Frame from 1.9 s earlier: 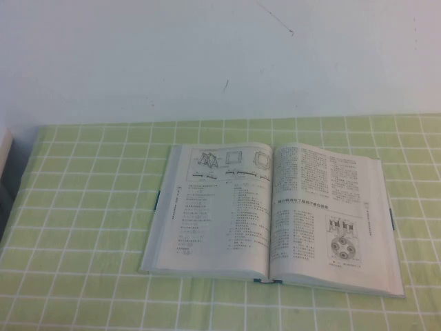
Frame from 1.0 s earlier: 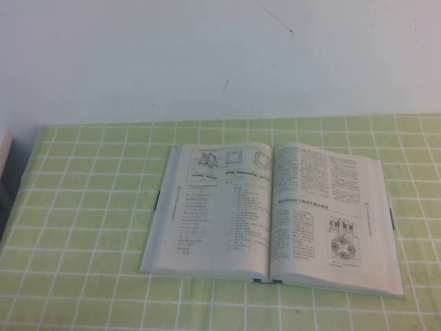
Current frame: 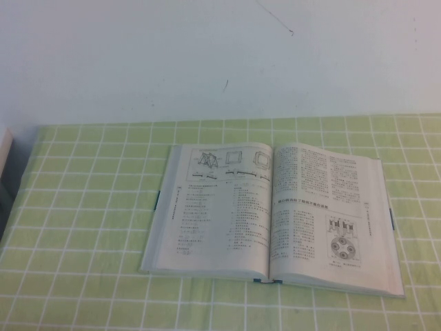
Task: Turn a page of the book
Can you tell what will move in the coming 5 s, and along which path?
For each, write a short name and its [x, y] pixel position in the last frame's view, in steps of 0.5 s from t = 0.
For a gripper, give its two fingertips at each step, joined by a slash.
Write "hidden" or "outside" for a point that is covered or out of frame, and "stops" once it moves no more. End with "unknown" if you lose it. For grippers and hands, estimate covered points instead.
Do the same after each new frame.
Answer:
robot's left gripper: outside outside outside outside outside outside outside outside [48, 233]/[48, 233] [148, 186]/[148, 186] [200, 204]/[200, 204]
robot's right gripper: outside outside outside outside outside outside outside outside outside [410, 203]/[431, 201] [380, 197]/[398, 200]

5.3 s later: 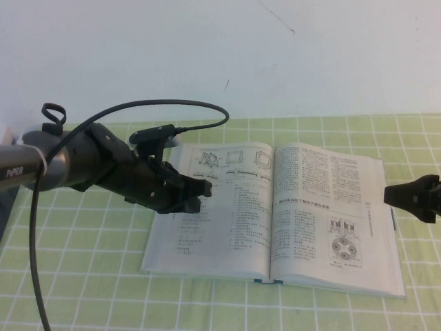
printed book page: [331, 216] [331, 216] [331, 216] [331, 216] [329, 215] [325, 211] [321, 208] [318, 206] [318, 207] [318, 209] [311, 203]
robot's left gripper: [199, 206]/[199, 206] [189, 210]/[189, 210] [188, 210]/[188, 210] [190, 209]/[190, 209] [190, 209]/[190, 209] [190, 209]/[190, 209] [190, 209]/[190, 209] stops
robot's right gripper: [385, 197]/[403, 198] [366, 209]/[383, 212] [355, 220]/[370, 224] [351, 201]/[365, 203] [354, 219]/[368, 223] [338, 199]/[348, 205] [367, 231]/[381, 234] [342, 208]/[352, 215] [362, 216]/[375, 219] [345, 219]/[357, 222] [329, 203]/[341, 208]

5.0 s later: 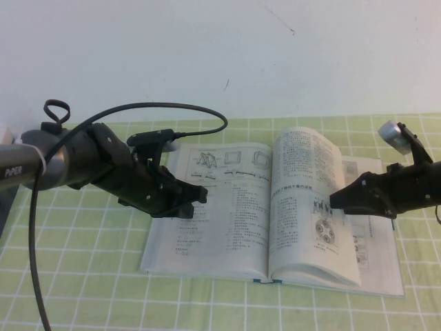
printed book page: [311, 203] [331, 216] [329, 215] [310, 203] [306, 196] [304, 189] [306, 183] [286, 181] [252, 183] [236, 195] [236, 195]
robot's right gripper: [329, 203]/[341, 208] [337, 189]/[346, 194] [362, 225]/[376, 230] [328, 214]/[338, 221] [324, 204]/[333, 211] [326, 188]/[331, 192] [318, 172]/[324, 177] [297, 166]/[303, 172] [265, 153]/[271, 158] [245, 157]/[251, 161] [266, 197]/[273, 196]

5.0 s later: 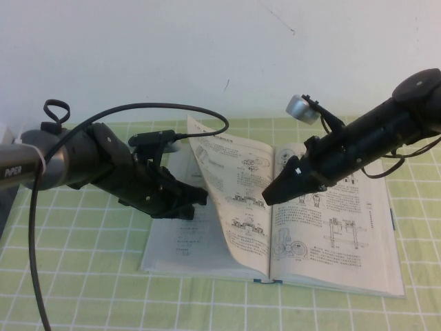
printed book page: [236, 195] [236, 195] [229, 192] [222, 198] [216, 208] stops
robot's left gripper: [192, 214]/[192, 214] [192, 213]/[192, 213] [190, 175]/[190, 175] [195, 153]/[195, 153] [209, 195]/[209, 195] [208, 217]/[209, 217] [194, 133]/[194, 133] [98, 14]/[98, 14] [48, 182]/[48, 182] [29, 192]/[29, 192] [37, 199]/[37, 199]
robot's right gripper: [266, 197]/[273, 196] [299, 216]/[304, 214] [306, 216]/[309, 215] [312, 218]/[315, 216] [315, 214]/[318, 213] [316, 212]/[316, 212] [366, 125]/[367, 125] outside outside outside outside

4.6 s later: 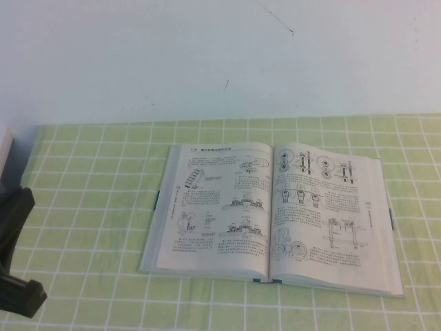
robot's left gripper: [27, 190]/[28, 190] [43, 206]/[43, 206] [61, 229]/[61, 229] outside outside outside stops

